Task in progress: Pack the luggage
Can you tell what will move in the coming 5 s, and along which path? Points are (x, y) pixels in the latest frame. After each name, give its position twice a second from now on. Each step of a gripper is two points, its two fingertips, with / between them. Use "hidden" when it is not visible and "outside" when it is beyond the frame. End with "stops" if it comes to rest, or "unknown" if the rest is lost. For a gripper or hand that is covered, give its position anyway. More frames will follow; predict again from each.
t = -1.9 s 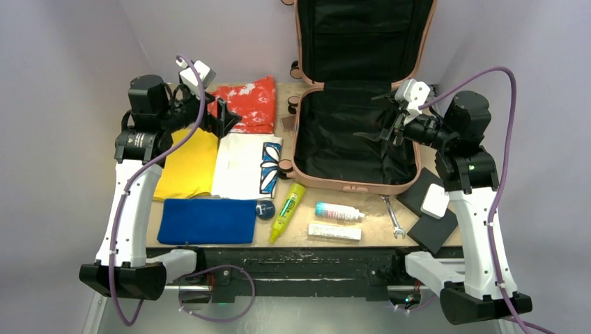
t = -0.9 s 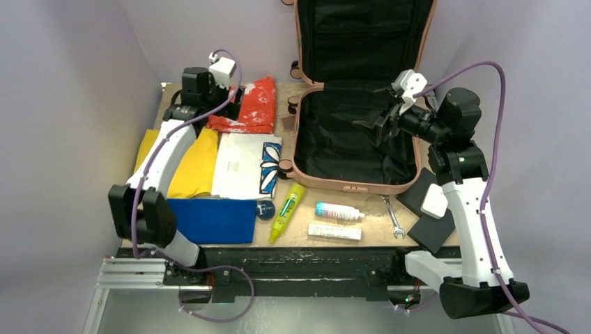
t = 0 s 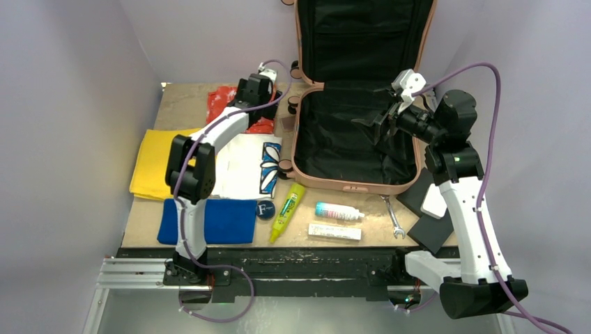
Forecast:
red and white tie-dye cloth: (241, 107) (241, 106) (241, 106) (240, 104) (228, 98) (230, 100) (237, 103) (248, 107) (258, 110) (264, 113) (266, 112)
robot's left gripper: (244, 102)/(268, 110) (258, 113)/(280, 122) (259, 116)/(275, 121) (266, 119)/(268, 119) (244, 104)/(246, 105) (241, 98)/(243, 98) (243, 107)/(244, 107) (249, 112)/(251, 112) (264, 117)/(266, 117) (268, 122)/(270, 122) (270, 126)/(277, 126)
robot's right gripper: (353, 118)/(374, 91) (353, 119)/(374, 92) (349, 118)/(368, 92) (322, 100)/(339, 81) (297, 68)/(314, 65) (269, 85)/(285, 88) (261, 103)/(275, 111) (256, 106)/(269, 116) (256, 104)/(269, 115) (258, 108)/(271, 118) (264, 114)/(266, 116)

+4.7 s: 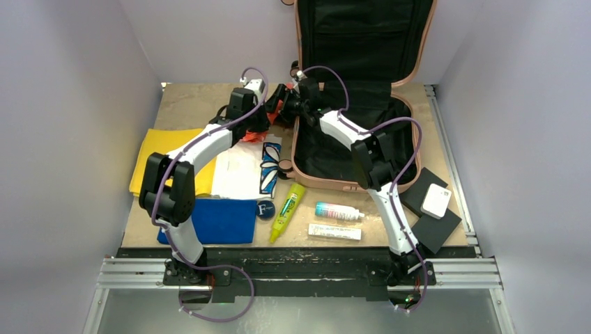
red and white tie-dye cloth: (266, 114) (267, 109) (267, 104) (294, 111) (319, 120) (334, 127) (348, 133) stops
robot's left gripper: (269, 124)/(271, 124) (268, 124)/(287, 126) (214, 90)/(239, 88) (191, 98)/(217, 95) (192, 103)/(218, 100) (192, 106)/(218, 103) (193, 105)/(219, 102) (196, 108)/(221, 105) (195, 108)/(221, 105) (189, 109)/(216, 107) (188, 110)/(215, 107)
robot's right gripper: (259, 110)/(271, 118) (264, 113)/(266, 115) (266, 106)/(268, 107) (305, 102)/(308, 102) (339, 120)/(342, 121) (357, 126)/(360, 126) (364, 136)/(372, 135) (382, 119)/(399, 118) (386, 103)/(387, 103) (385, 114)/(386, 114) (384, 98)/(386, 98)

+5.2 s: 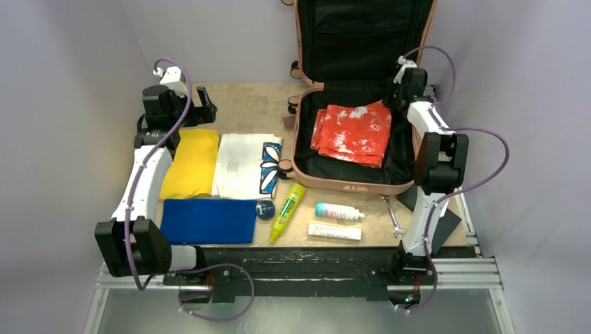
robot's left gripper: (188, 110)/(215, 108) (187, 110)/(214, 107) (181, 113)/(210, 113) (179, 136)/(207, 141) (190, 155)/(215, 164) (191, 169)/(212, 179) (188, 170)/(208, 178) (183, 162)/(206, 169) (192, 162)/(215, 170) stops
robot's right gripper: (384, 101)/(385, 101) (385, 109)/(387, 110) (385, 117)/(388, 116) (370, 150)/(372, 149) (367, 112)/(378, 107) (342, 106)/(352, 100) (338, 106)/(348, 100) (336, 107)/(347, 100) (333, 102)/(344, 96) (328, 104)/(339, 97) (325, 105)/(336, 98)

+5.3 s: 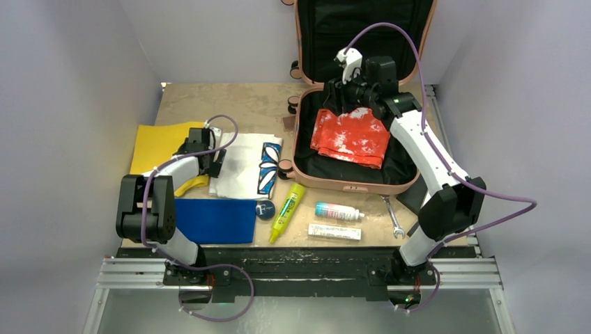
folded yellow cloth: (169, 159) (169, 159) (172, 159) (175, 159) (181, 160) (187, 161) (192, 163) (199, 165) (201, 167) stops
robot's left gripper: (188, 164)/(211, 171) (193, 166)/(207, 170) (199, 167)/(201, 167) (203, 161)/(204, 161) (210, 159)/(211, 160) (216, 159)/(217, 159) (219, 163)/(220, 163) (231, 165)/(232, 166) (230, 161)/(243, 171) (194, 173)/(197, 174) (197, 182)/(198, 182)
robot's right gripper: (324, 104)/(335, 98) (296, 101)/(306, 93) (264, 102)/(276, 99) (241, 125)/(251, 127) (217, 147)/(227, 149) (218, 159)/(229, 164) (220, 155)/(228, 162) (219, 153)/(229, 162) (220, 154)/(230, 163) (220, 156)/(232, 165) (217, 160)/(229, 167)

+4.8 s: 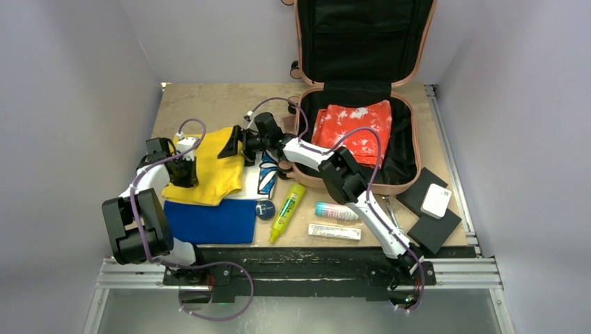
folded yellow cloth: (204, 169) (203, 168) (207, 164) (224, 142) (271, 116) (312, 109) (328, 116) (342, 123) (351, 127) stops
robot's left gripper: (197, 182)/(198, 182) (197, 182)/(198, 182) (185, 176)/(199, 178) (141, 156)/(167, 154) (146, 160)/(171, 157) (148, 160)/(173, 157) (153, 159)/(177, 157) (155, 158)/(178, 156) stops
robot's right gripper: (218, 159)/(231, 167) (214, 163)/(224, 169) (217, 170)/(219, 171) (218, 149)/(220, 149) (270, 97)/(272, 98) (326, 110)/(328, 111) (361, 120)/(363, 121) (371, 128)/(375, 128) (380, 118)/(401, 117) (369, 83)/(371, 82) (330, 130)/(344, 121)

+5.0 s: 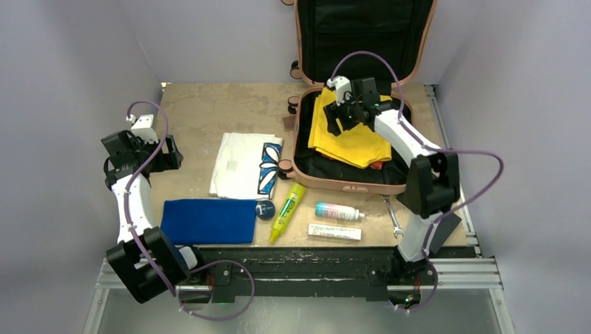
robot's right gripper: (330, 129)/(344, 119) (315, 151)/(328, 128) (318, 150)/(330, 127) (319, 153)/(330, 130) (324, 139)/(326, 134) (336, 127)/(339, 124) (344, 125)/(348, 121) (325, 132)/(342, 113) (332, 120)/(336, 117) (332, 117)/(337, 113) (379, 121)/(383, 119)

